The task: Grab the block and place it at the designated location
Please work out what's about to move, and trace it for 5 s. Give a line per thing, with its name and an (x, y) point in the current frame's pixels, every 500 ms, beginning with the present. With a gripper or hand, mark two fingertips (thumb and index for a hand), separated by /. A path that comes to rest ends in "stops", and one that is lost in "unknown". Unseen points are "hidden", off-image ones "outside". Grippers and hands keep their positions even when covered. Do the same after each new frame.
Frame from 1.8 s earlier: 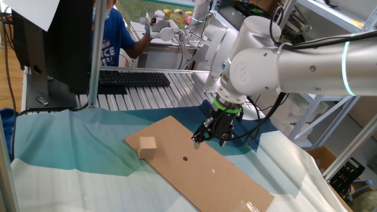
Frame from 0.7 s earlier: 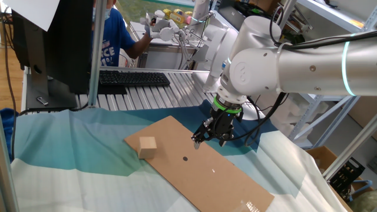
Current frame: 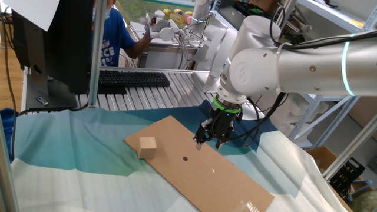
robot gripper: (199, 150)/(217, 148) (202, 150)/(213, 149) (205, 150)/(209, 150) (206, 150)/(209, 150) (206, 150)/(209, 150) (206, 150)/(209, 150) (205, 149)/(208, 149) (203, 149)/(206, 149) (191, 142)/(193, 142) (182, 137)/(185, 137) (181, 137)/(183, 137)
operator's gloved hand: (147, 24)/(154, 25) (147, 23)/(154, 24) (147, 23)/(154, 24) (147, 23)/(154, 24) (146, 23)/(154, 23) (146, 22)/(154, 23) (145, 21)/(154, 22) (144, 21)/(153, 21) (137, 19)/(145, 17) (133, 18)/(141, 15) (133, 18)/(140, 15)

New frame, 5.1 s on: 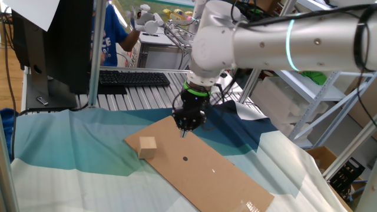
robot gripper: (181, 137)/(183, 137) (181, 136)/(183, 136) (181, 136)/(183, 136) (179, 136)/(181, 136) (177, 135)/(180, 135) (169, 131)/(172, 131) (160, 129)/(163, 129) stops
operator's gloved hand: (133, 18)/(140, 15) (136, 18)/(143, 16) (145, 19)/(154, 19) (145, 19)/(154, 19) (145, 19)/(153, 19) (141, 19)/(149, 17) (138, 19)/(145, 17) (138, 19)/(146, 17) (142, 20)/(150, 18) (151, 21)/(159, 20) (159, 25)/(167, 24)

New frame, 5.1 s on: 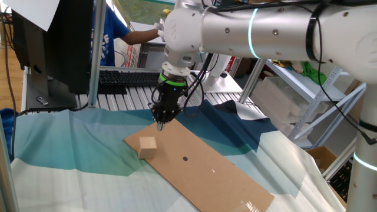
robot gripper: (158, 130)/(161, 130) (159, 131)/(161, 131) (151, 125)/(154, 125) (144, 119)/(147, 119) (145, 120)/(148, 120) (145, 120)/(147, 120) (145, 120)/(147, 120) (144, 120)/(147, 120) (144, 120)/(147, 120) (144, 119)/(146, 119) (143, 111)/(146, 111)
operator's gloved hand: (160, 26)/(168, 25) (157, 25)/(165, 24) (152, 22)/(160, 22) (148, 20)/(157, 19) (148, 21)/(157, 19) (148, 21)/(156, 19) (148, 21)/(156, 19) (149, 25)/(157, 24) stops

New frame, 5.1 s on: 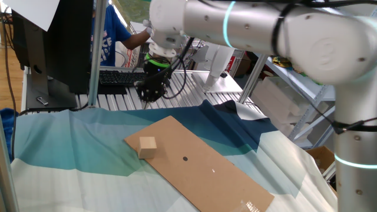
robot gripper: (143, 109)/(145, 109) (143, 111)/(147, 112) (143, 116)/(151, 117) (139, 118)/(156, 121) (136, 122)/(157, 124) (137, 127)/(155, 129) (137, 128)/(155, 130) (138, 132)/(156, 133) stops
operator's gloved hand: (148, 26)/(156, 25) (149, 27)/(156, 26) (150, 28)/(157, 28) (150, 31)/(158, 31) (150, 35)/(157, 34) (150, 37)/(157, 36) (150, 37)/(157, 37) (151, 35)/(158, 35) (151, 27)/(159, 25) (152, 18)/(161, 16) (157, 13)/(165, 10)

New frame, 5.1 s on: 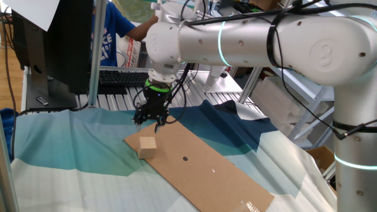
robot gripper: (138, 132)/(156, 132) (138, 134)/(156, 134) (137, 135)/(155, 135) (137, 136)/(154, 137) (138, 136)/(156, 137) (139, 135)/(158, 135) (137, 136)/(158, 136) (135, 138)/(157, 138) (135, 139)/(157, 139) stops
operator's gloved hand: (158, 12)/(166, 9) (157, 11)/(165, 8) (156, 12)/(164, 9) (156, 14)/(164, 12) (156, 15)/(165, 12) (157, 14)/(165, 12) (156, 15)/(165, 13) (156, 17)/(164, 15) (155, 18)/(164, 16) stops

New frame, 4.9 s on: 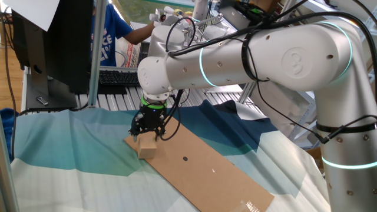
robot gripper: (135, 142)/(156, 141) (137, 143)/(156, 141) (137, 142)/(155, 141) (137, 142)/(154, 140) (138, 139)/(156, 138) (139, 138)/(157, 136) stops
operator's gloved hand: (155, 20)/(163, 18) (155, 20)/(163, 18) (155, 20)/(163, 17) (155, 19)/(163, 16) (155, 17)/(164, 15) (156, 16)/(165, 13) (155, 15)/(163, 13) (147, 14)/(155, 12) (138, 14)/(145, 10) (134, 14)/(141, 9) (133, 14)/(140, 9)

